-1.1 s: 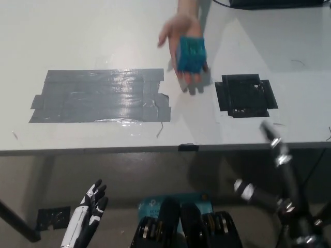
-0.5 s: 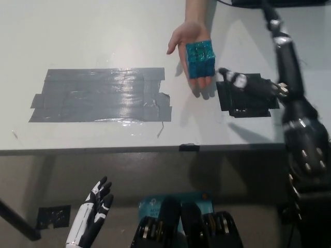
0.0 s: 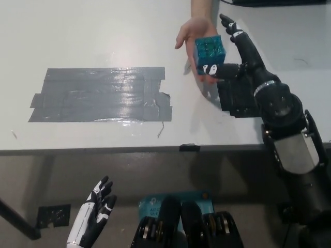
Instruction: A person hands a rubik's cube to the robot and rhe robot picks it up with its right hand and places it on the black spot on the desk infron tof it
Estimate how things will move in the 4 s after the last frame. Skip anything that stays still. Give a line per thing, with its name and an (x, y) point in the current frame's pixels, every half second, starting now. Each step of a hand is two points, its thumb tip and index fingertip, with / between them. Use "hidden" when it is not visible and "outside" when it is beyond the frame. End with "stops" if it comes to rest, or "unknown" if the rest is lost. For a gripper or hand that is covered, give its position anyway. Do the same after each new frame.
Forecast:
teal rubik's cube: (209, 55) (212, 56) (212, 56) (220, 41) (233, 17) (271, 23) (259, 86) (262, 81) (262, 81)
human hand: (176, 48)/(201, 81) (179, 45)/(202, 82) (180, 42)/(203, 80) (183, 32)/(202, 59) (190, 19)/(201, 26) outside outside outside outside
left robot hand: (114, 196)/(107, 177) (116, 196)/(107, 177) (116, 195)/(107, 175) (116, 195)/(106, 175) (115, 197)/(105, 177) (114, 196)/(103, 174) (114, 193)/(103, 172) stops
right robot hand: (200, 69)/(221, 16) (192, 66)/(212, 21) (198, 56)/(210, 29) (210, 39)/(221, 22) (223, 17)/(240, 0) (263, 23)/(281, 4) (250, 85)/(258, 60) (253, 63)/(268, 30) (269, 1)/(297, 0)

